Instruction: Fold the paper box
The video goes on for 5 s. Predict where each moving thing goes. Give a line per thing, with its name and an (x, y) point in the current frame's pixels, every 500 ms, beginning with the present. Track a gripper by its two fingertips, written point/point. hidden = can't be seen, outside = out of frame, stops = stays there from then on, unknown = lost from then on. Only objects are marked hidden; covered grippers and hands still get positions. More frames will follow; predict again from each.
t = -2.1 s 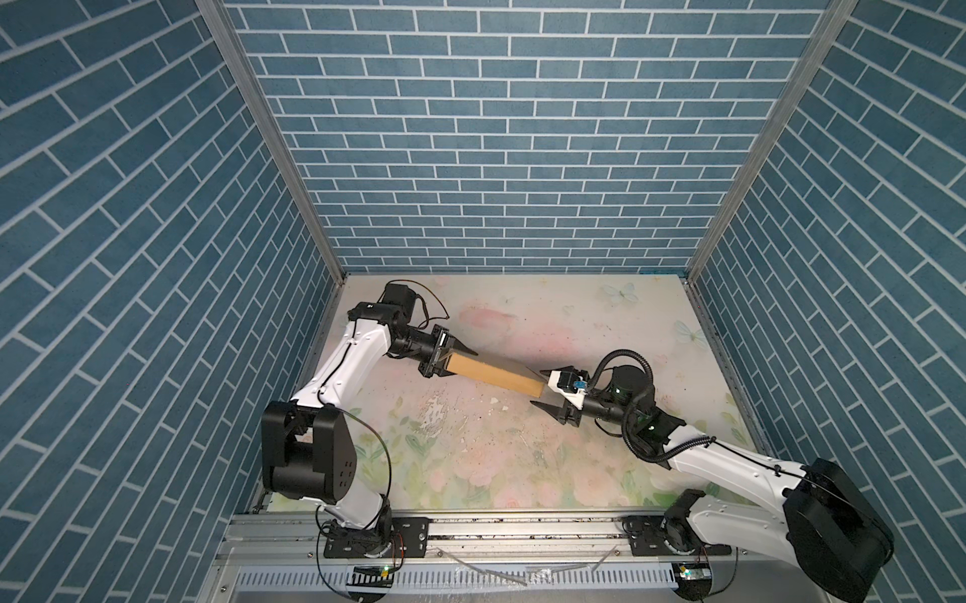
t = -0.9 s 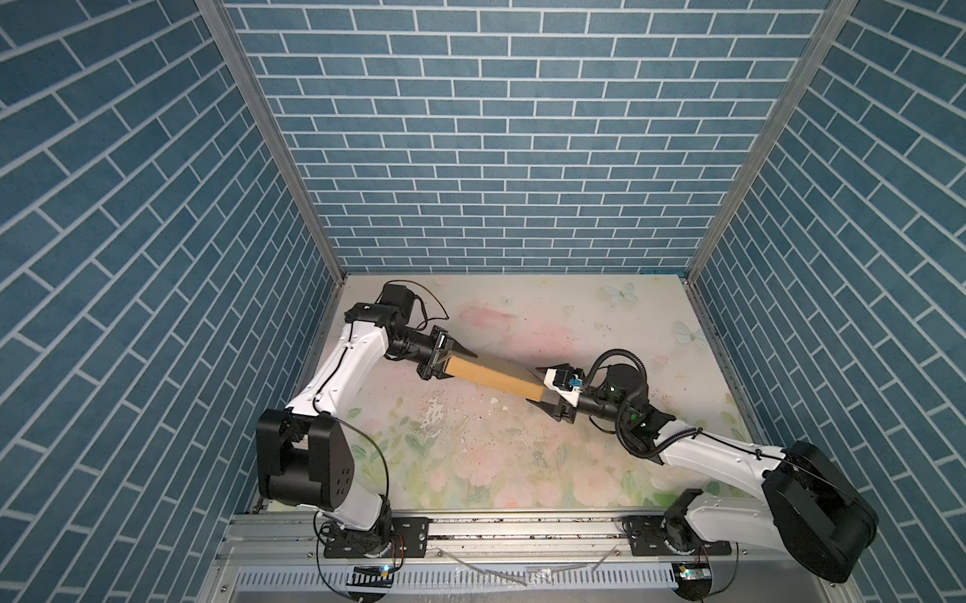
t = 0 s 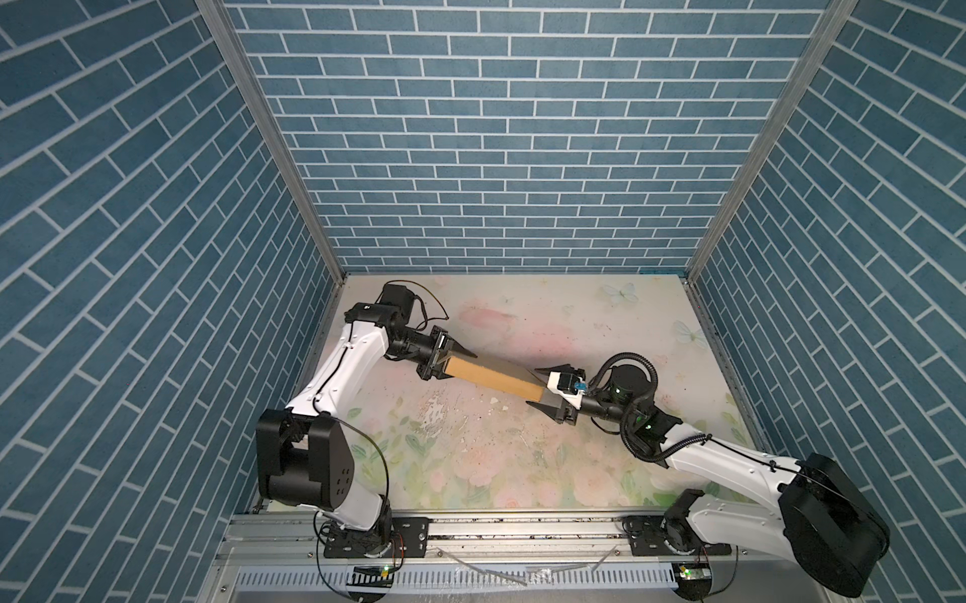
robot's left gripper: (470, 373)/(476, 356) (470, 373)/(476, 356) (469, 373)/(475, 356) (468, 373)/(474, 357) (468, 373)/(474, 357) (467, 374)/(474, 358) (457, 375)/(468, 350) (417, 356)/(429, 332) (384, 331)/(403, 312) (364, 334)/(386, 316) (398, 342)/(423, 333)
robot's right gripper: (526, 401)/(534, 372) (514, 405)/(520, 375) (511, 398)/(517, 376) (510, 395)/(515, 377) (510, 394)/(515, 377) (510, 395)/(515, 378) (511, 395)/(516, 379) (515, 394)/(520, 378) (521, 395)/(527, 379) stops

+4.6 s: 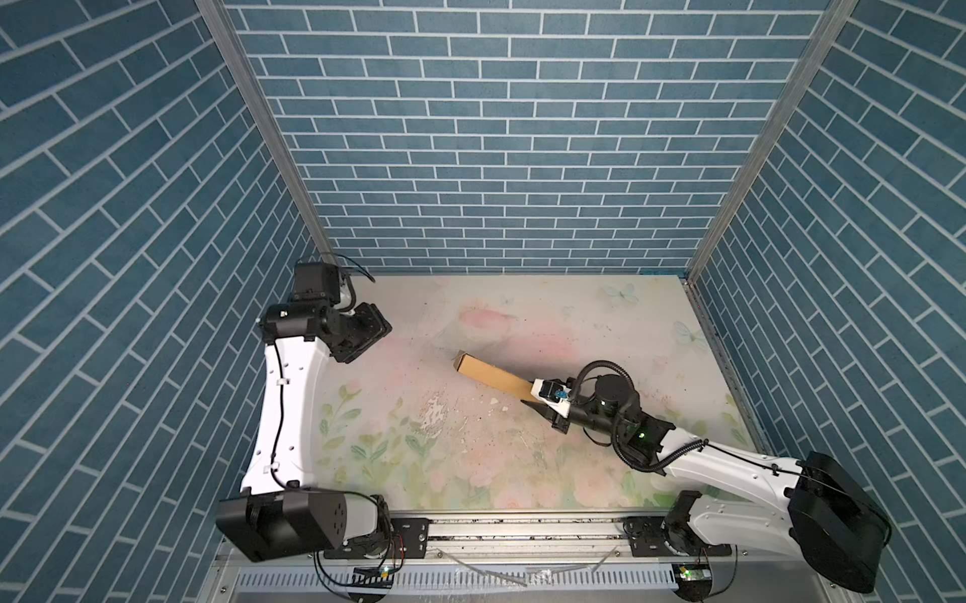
brown paper box: (504, 380) (506, 380) (509, 382) (513, 388) (516, 393) stops
robot's left gripper: (369, 343)/(391, 326) (402, 343)/(427, 337) (422, 350)/(448, 352) (439, 362)/(458, 369) (454, 369)/(468, 378) (464, 369)/(471, 373) (471, 373)/(475, 376) (473, 374)/(476, 376) stops
robot's right gripper: (522, 400)/(528, 384) (525, 400)/(530, 385) (532, 401)/(537, 386) (536, 406)/(541, 392) stops

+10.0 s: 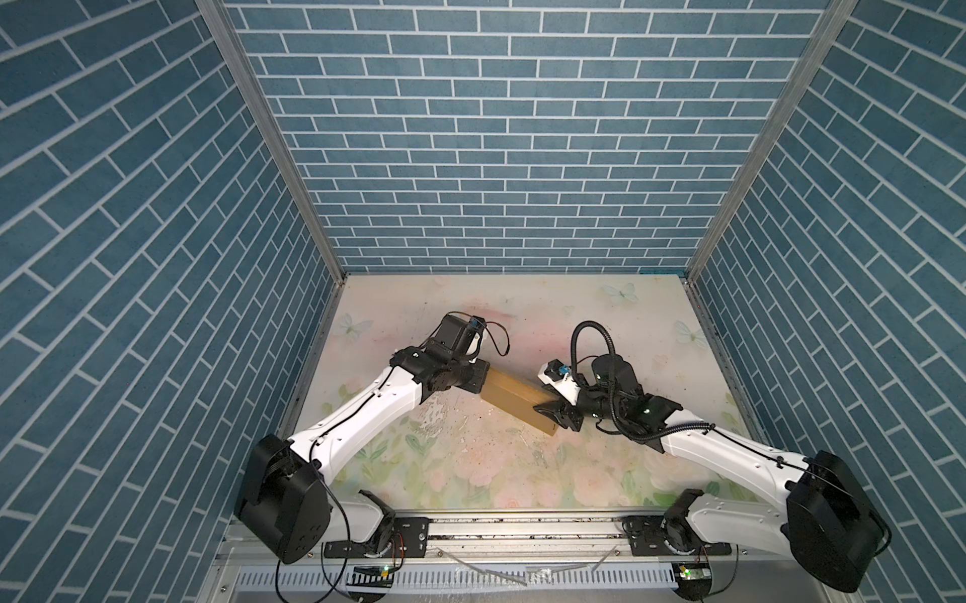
robot's right gripper: (534, 408)/(542, 390) (540, 407)/(548, 387) (563, 398)/(572, 382) (578, 398)/(589, 384) (577, 402)/(588, 389) (572, 407)/(582, 394) (565, 409)/(574, 395) stops

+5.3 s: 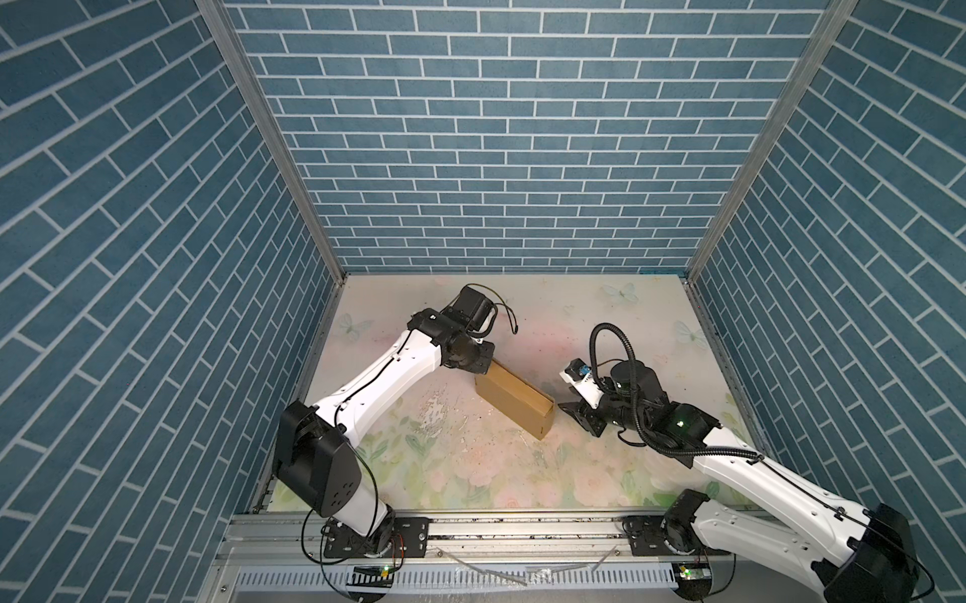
robot's right gripper: (559, 406)/(570, 391) (560, 405)/(571, 390) (562, 404)/(573, 389) (563, 405)/(574, 390) (565, 403)/(576, 388) (578, 382)/(592, 369) (574, 381)/(587, 368) (567, 381)/(579, 367) (563, 381)/(574, 367) stops

